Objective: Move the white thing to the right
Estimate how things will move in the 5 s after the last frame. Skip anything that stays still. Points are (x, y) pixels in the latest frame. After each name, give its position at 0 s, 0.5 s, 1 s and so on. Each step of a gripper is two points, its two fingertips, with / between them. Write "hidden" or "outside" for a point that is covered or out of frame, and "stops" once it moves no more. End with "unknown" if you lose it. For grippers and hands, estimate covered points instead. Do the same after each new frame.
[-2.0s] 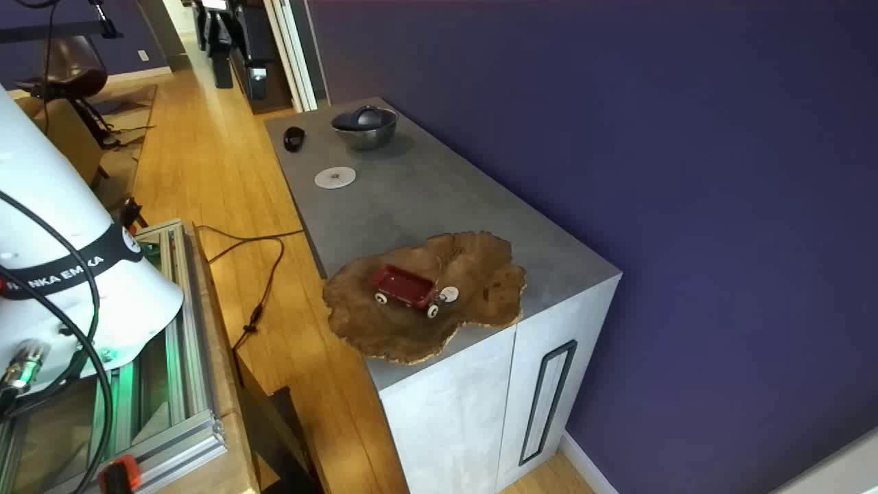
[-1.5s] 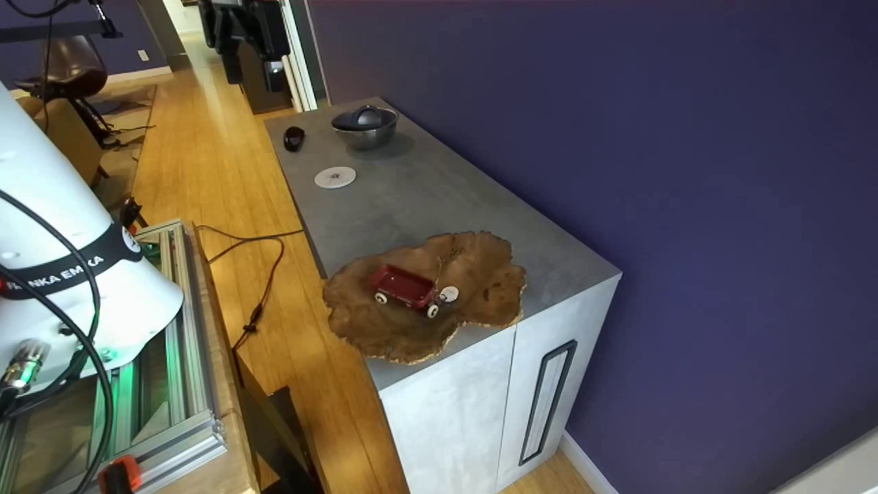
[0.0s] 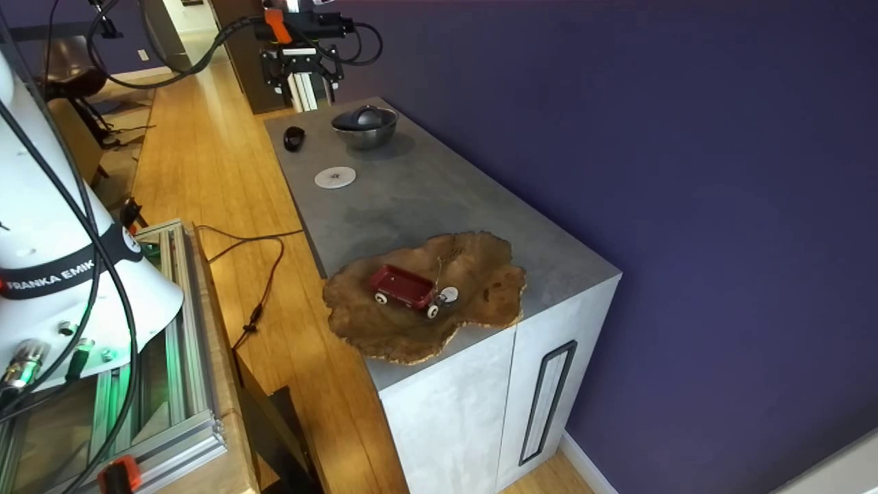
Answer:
white round coaster: (335, 177) (335, 177) (335, 177) (335, 177) (335, 177) (335, 177) (335, 177) (335, 177) (335, 177) (344, 179) (357, 182)
gripper: (331, 101)/(290, 105) (310, 123)/(273, 131) (321, 138)/(293, 146) (328, 136)/(307, 151) (312, 152)/(294, 170) (310, 157)/(293, 175) (321, 160)/(303, 177) (319, 165)/(301, 181) (325, 167)/(308, 182) (331, 168)/(314, 184) (350, 172)/(331, 187)

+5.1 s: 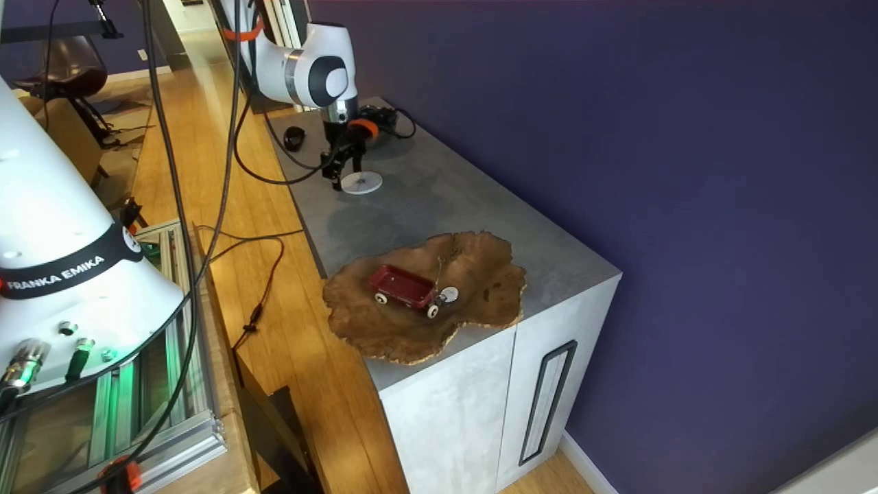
white round coaster: (361, 182) (377, 188) stops
gripper: (358, 174)/(339, 190) (392, 177)/(372, 194) (336, 156)/(322, 176) (304, 148)/(281, 170) (296, 158)/(266, 176) (331, 160)/(295, 173) (353, 176)/(315, 182) (340, 193)/(304, 193) (337, 178)/(305, 170) (349, 181)/(328, 166) (350, 186)/(338, 168)

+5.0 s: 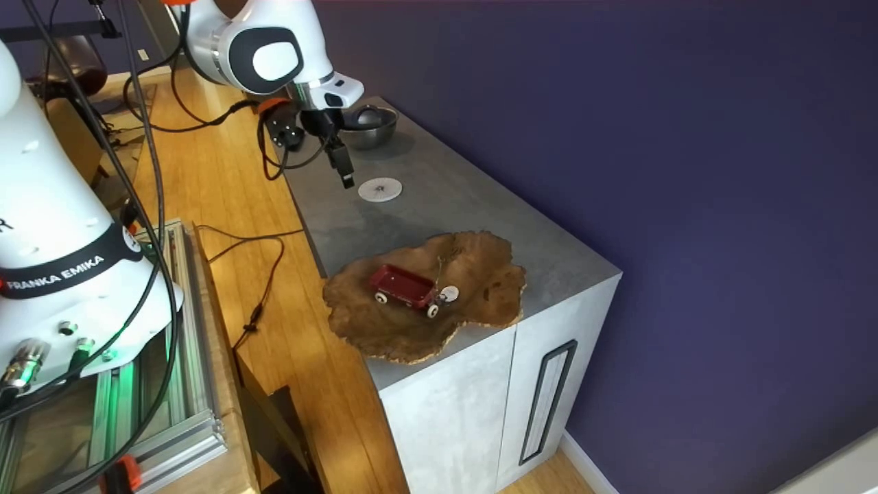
white round coaster: (380, 189) (380, 189) (380, 189) (380, 189) (380, 189) (380, 189) (391, 191) (412, 195) (429, 199) stops
gripper: (350, 186)/(338, 168) (341, 185)/(337, 169) (343, 183)/(342, 165) (344, 193)/(348, 174) (349, 198)/(350, 179) (353, 203)/(354, 184) (368, 203)/(369, 184) (387, 203)/(389, 185) (423, 208)/(428, 188) (443, 202)/(449, 181) (386, 198)/(394, 180)

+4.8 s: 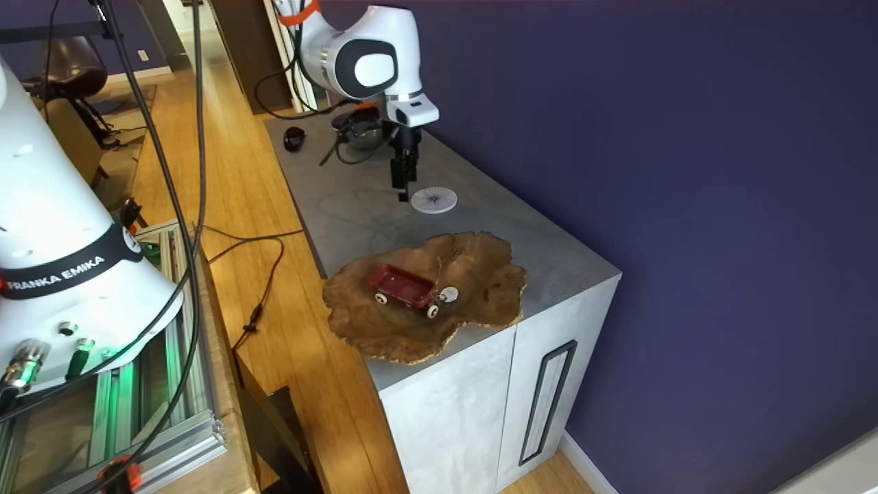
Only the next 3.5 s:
white round coaster: (434, 200) (434, 200) (434, 200) (434, 200) (436, 201) (446, 202) (461, 203) (466, 204)
gripper: (405, 200)/(413, 182) (389, 198)/(397, 178) (398, 208)/(407, 187) (402, 206)/(409, 186) (407, 211)/(413, 190) (425, 214)/(432, 194) (445, 214)/(452, 195) (404, 199)/(409, 181)

